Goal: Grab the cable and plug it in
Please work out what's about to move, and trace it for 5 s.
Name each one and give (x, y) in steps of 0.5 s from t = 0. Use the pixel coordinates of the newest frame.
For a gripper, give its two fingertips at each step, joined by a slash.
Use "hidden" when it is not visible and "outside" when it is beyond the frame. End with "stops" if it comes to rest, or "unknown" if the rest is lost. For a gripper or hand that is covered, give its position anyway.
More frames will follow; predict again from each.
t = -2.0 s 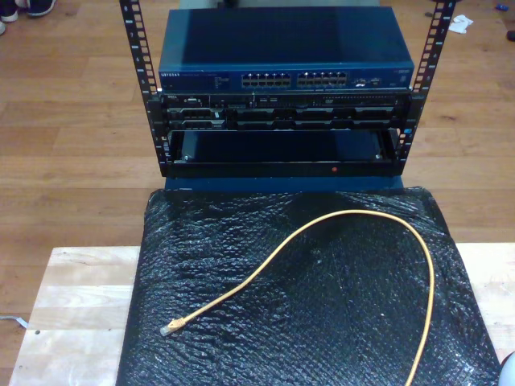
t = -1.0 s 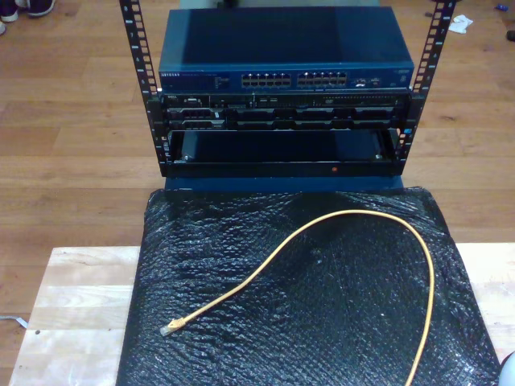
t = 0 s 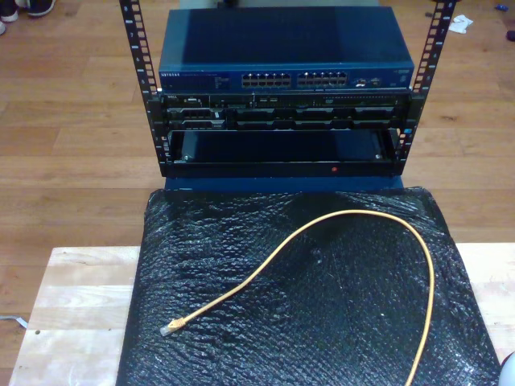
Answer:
robot's left gripper: outside outside outside outside outside outside outside (38, 360)/outside (49, 352)/outside (53, 349)/outside (53, 349)/outside
robot's right gripper: outside outside outside outside outside outside outside (487, 172)/(472, 120) (359, 188)/(342, 140) (279, 219)/(258, 174) (240, 282)/(220, 236)

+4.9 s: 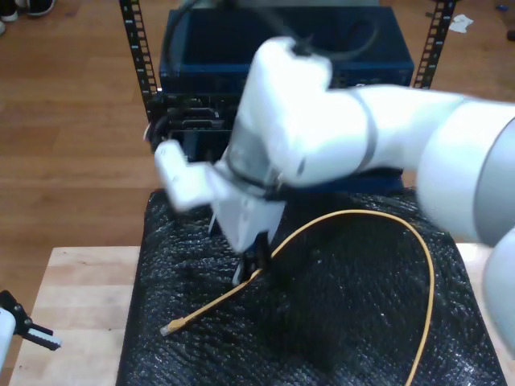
yellow ethernet cable: (327, 273) (327, 273) (327, 273) (327, 273) (327, 273) (327, 273) (327, 273) (330, 271) (351, 270) (383, 270) (415, 270)
robot's left gripper: (53, 349)/outside (53, 349)/outside (53, 349)/outside (52, 349)/outside (53, 349)/outside (53, 349)/outside (52, 349)/outside (53, 349)/outside (60, 339)/outside (103, 309)/(88, 369) (173, 255)/(160, 309)
robot's right gripper: (241, 273)/(219, 228) (209, 319)/(187, 273) (208, 336)/(190, 293) (202, 331)/(187, 298) (196, 323)/(186, 301) (195, 325)/(186, 306) (188, 321)/(183, 310) (187, 322)/(184, 315) (236, 283)/(234, 276) (262, 264)/(261, 257) (285, 243)/(284, 236)

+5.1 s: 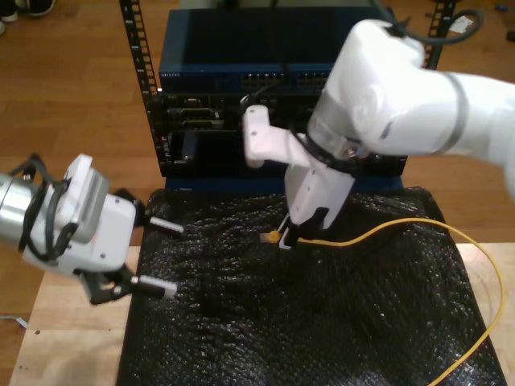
yellow ethernet cable: (418, 270) (416, 260) (413, 250) (413, 248) (413, 248) (412, 249) stops
robot's left gripper: (177, 241)/(168, 294) (230, 183)/(222, 231) (255, 162)/(250, 209) (258, 158)/(256, 195) (261, 168)/(260, 194) (263, 171)/(261, 193) (263, 172)/(262, 191) (265, 176)/(264, 190) (265, 178)/(265, 189) (266, 179)/(265, 188) (265, 183)/(265, 188)
robot's right gripper: (289, 242)/(288, 235) (305, 206)/(305, 199) (295, 188)/(295, 181) (295, 184)/(295, 178) (294, 183)/(294, 177) (293, 185)/(293, 179) (292, 186)/(293, 180) (292, 186)/(292, 180) (292, 186)/(292, 180) (291, 187)/(292, 181) (290, 193)/(291, 168)

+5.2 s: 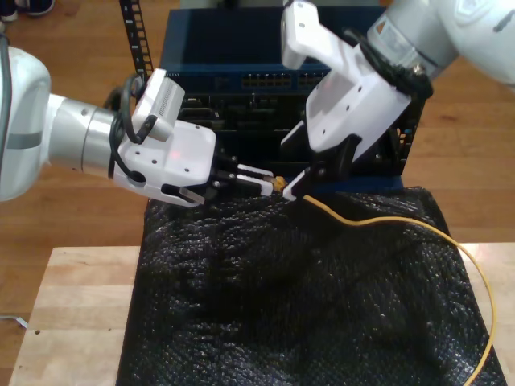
yellow ethernet cable: (413, 253) (398, 248) (394, 248) (388, 248) (380, 249) (374, 251) (371, 250) (370, 245) (369, 244) (368, 243) (370, 239)
robot's left gripper: (266, 184)/(266, 189) (241, 179)/(240, 183) (239, 181)/(237, 183) (238, 168)/(235, 169) (229, 162)/(224, 163) (231, 165)/(225, 166) (230, 171)/(223, 172) (229, 170)/(223, 171) stops
robot's right gripper: (294, 194)/(292, 149) (293, 172)/(292, 125) (308, 161)/(294, 96) (300, 182)/(282, 107) (265, 187)/(247, 106) (267, 176)/(256, 111) (260, 173)/(252, 125) (255, 166)/(251, 138) (252, 169)/(248, 145) (249, 169)/(246, 147) (247, 162)/(245, 152)

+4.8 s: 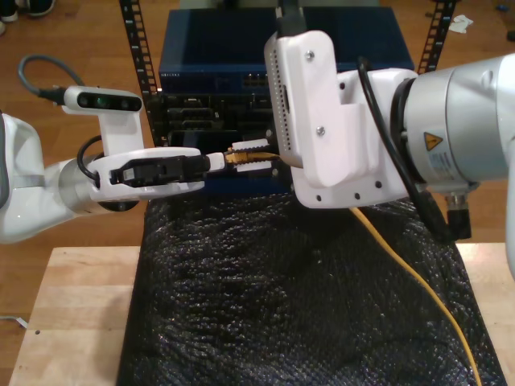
yellow ethernet cable: (370, 239) (371, 236) (373, 228) (426, 213) (442, 201) (447, 235) (451, 227) (453, 227) (452, 230) stops
robot's left gripper: (226, 169)/(219, 169) (232, 169)/(205, 169) (243, 156)/(196, 158) (228, 128)/(201, 133) (179, 149)/(170, 165) (111, 183)/(103, 218) (4, 222)/outside outside outside outside outside
robot's right gripper: (248, 165)/(245, 151) (246, 163)/(245, 153) (258, 136)/(257, 127) (342, 112)/(343, 103) (379, 116)/(381, 109) (380, 143)/(381, 137) (389, 155)/(390, 148) (399, 171)/(400, 165) (398, 180)/(399, 174) stops

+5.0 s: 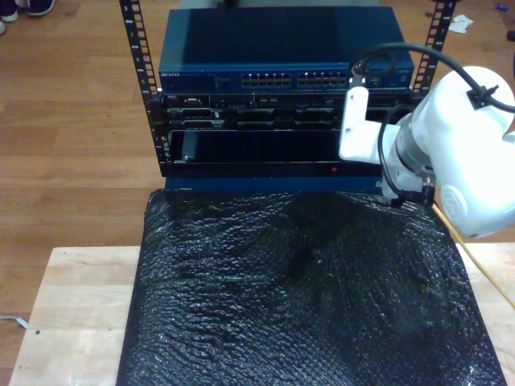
yellow ethernet cable: (451, 231) (446, 232) (440, 236) (434, 232) (427, 224) (424, 220) (423, 212) (420, 209) (422, 207) (422, 217) (423, 216)
robot's right gripper: (397, 181)/(398, 175) (380, 165)/(381, 158) (360, 143)/(361, 137) (346, 135)/(346, 129) (332, 105)/(333, 99) (320, 99)/(321, 93) (328, 86)/(328, 80) (323, 75)/(323, 69) (324, 74)/(325, 69) (323, 97)/(323, 91) (329, 95)/(329, 89)

